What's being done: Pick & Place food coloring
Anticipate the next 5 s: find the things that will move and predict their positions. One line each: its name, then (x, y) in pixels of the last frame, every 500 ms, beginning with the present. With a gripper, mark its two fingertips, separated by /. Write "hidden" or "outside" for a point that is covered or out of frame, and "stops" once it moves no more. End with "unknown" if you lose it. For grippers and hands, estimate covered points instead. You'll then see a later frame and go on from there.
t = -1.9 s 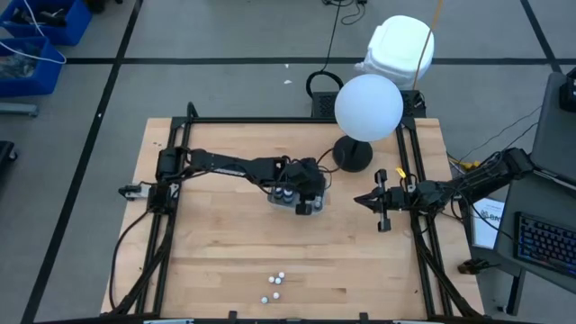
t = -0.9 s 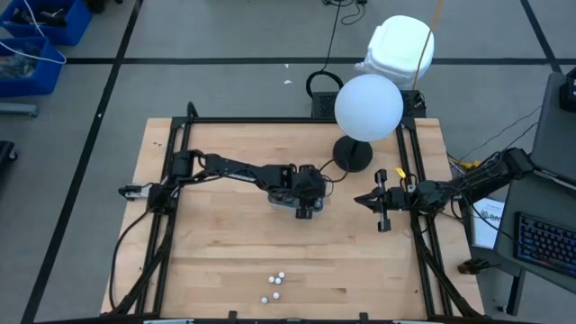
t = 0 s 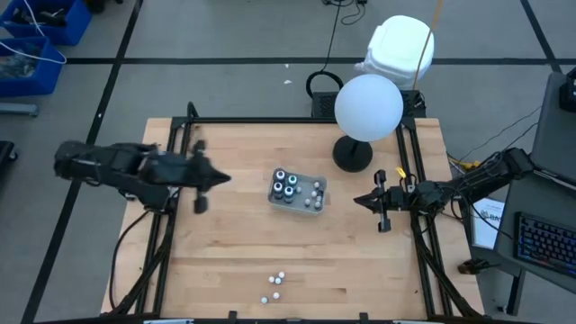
robot's left gripper: (234, 175)/(234, 176) (229, 204)/(229, 204) (216, 199)/(216, 199) (222, 203)/(222, 204) stops
robot's right gripper: (354, 200)/(354, 200) (351, 202)/(351, 202) (344, 205)/(344, 205) (321, 219)/(321, 219) (285, 263)/(284, 260) (280, 277)/(277, 267) (277, 283)/(275, 272) (280, 281)/(277, 270) stops

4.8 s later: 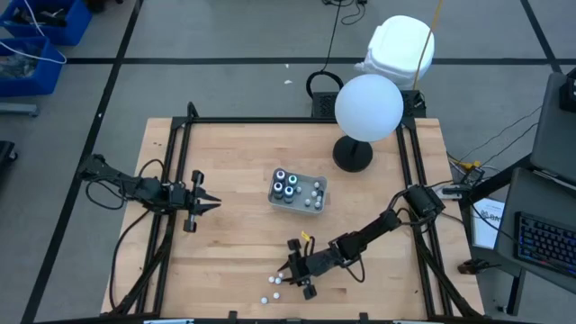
yellow food coloring bottle: (281, 274) (282, 272) (283, 270) (314, 244) (347, 216) (338, 201) (304, 196) stops
robot's right gripper: (280, 280)/(278, 271) (281, 281)/(280, 276) (281, 277)/(280, 273) (306, 250)/(305, 246) (353, 211)/(353, 207) (353, 205)/(353, 202) (303, 196)/(304, 193) (297, 185)/(298, 182) (297, 190)/(298, 188) (297, 194)/(298, 191) (296, 195)/(298, 190)

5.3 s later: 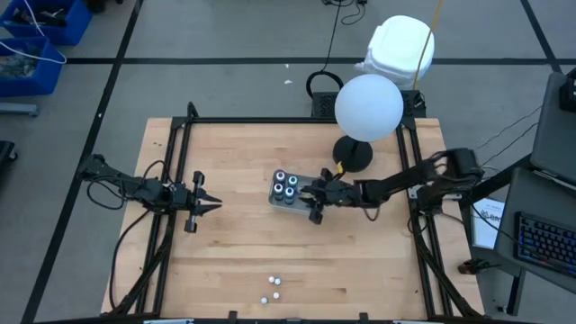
robot's left gripper: (223, 202)/(223, 206) (223, 203)/(223, 206) (223, 203)/(223, 206) (223, 201)/(223, 204) (226, 218)/(226, 218) (238, 267)/(238, 268) (264, 304)/(260, 312) (271, 295)/(267, 309) (268, 296)/(264, 310) (269, 294)/(265, 308) (268, 298)/(266, 303)
robot's right gripper: (298, 196)/(300, 190) (336, 193)/(336, 191) (364, 195)/(364, 195) (366, 195)/(366, 195) (362, 199)/(362, 199) stops

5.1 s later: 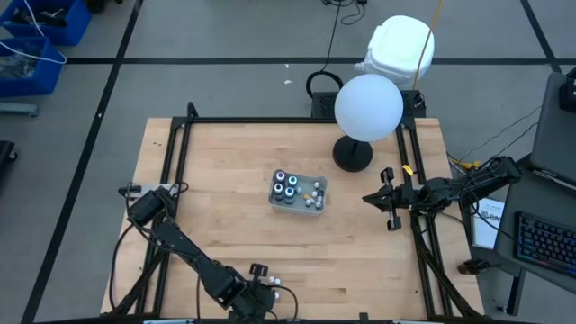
blue food coloring bottle: hidden hidden (233, 235) (229, 219) (243, 217) (286, 210) (320, 190) hidden hidden hidden hidden
robot's left gripper: (266, 297)/(265, 301) (257, 279)/(256, 283) (234, 234)/(234, 238) (227, 218)/(227, 221) (237, 210)/(237, 213) (289, 221)/(288, 224) (319, 193)/(319, 196) (319, 199)/(319, 202) (321, 199)/(321, 203) (321, 192)/(321, 195) (319, 194)/(319, 197)

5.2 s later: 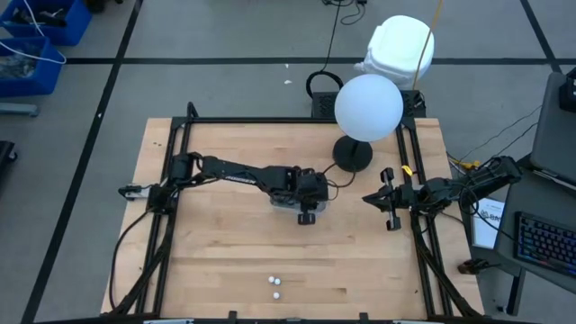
robot's left gripper: (318, 198)/(318, 201) (316, 201)/(316, 204) (318, 198)/(317, 206) (320, 187)/(319, 202) (250, 173)/(250, 173) (230, 200)/(230, 200) (219, 199)/(219, 199) (224, 202)/(224, 202) (225, 207)/(225, 208) stops
robot's right gripper: (361, 201)/(361, 201) (361, 201)/(361, 201) (361, 201)/(361, 201) (361, 201)/(361, 201) (361, 202)/(361, 202) (361, 202)/(361, 202) (358, 205)/(358, 205) (347, 214)/(347, 214) (291, 272)/(291, 271) (275, 306)/(271, 295) (273, 305)/(269, 294)

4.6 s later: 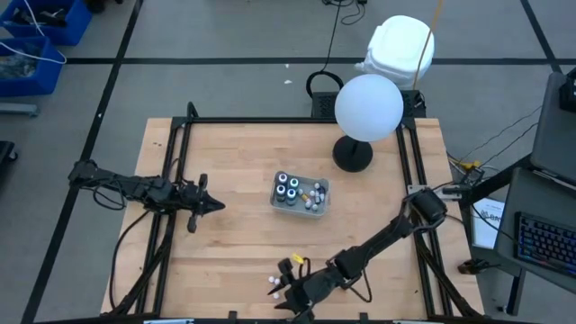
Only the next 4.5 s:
red food coloring bottle: (276, 295) (276, 295) (276, 295) (276, 295) (275, 300) (301, 264) (344, 219) (354, 193) (328, 190) (301, 191)
robot's right gripper: (273, 306)/(268, 294) (275, 305)/(271, 295) (274, 302)/(271, 292) (275, 300)/(273, 292) (275, 302)/(273, 299) (291, 267)/(290, 263) (349, 211)/(349, 208) (359, 191)/(359, 188) (319, 188)/(320, 186) (299, 191)/(300, 189)

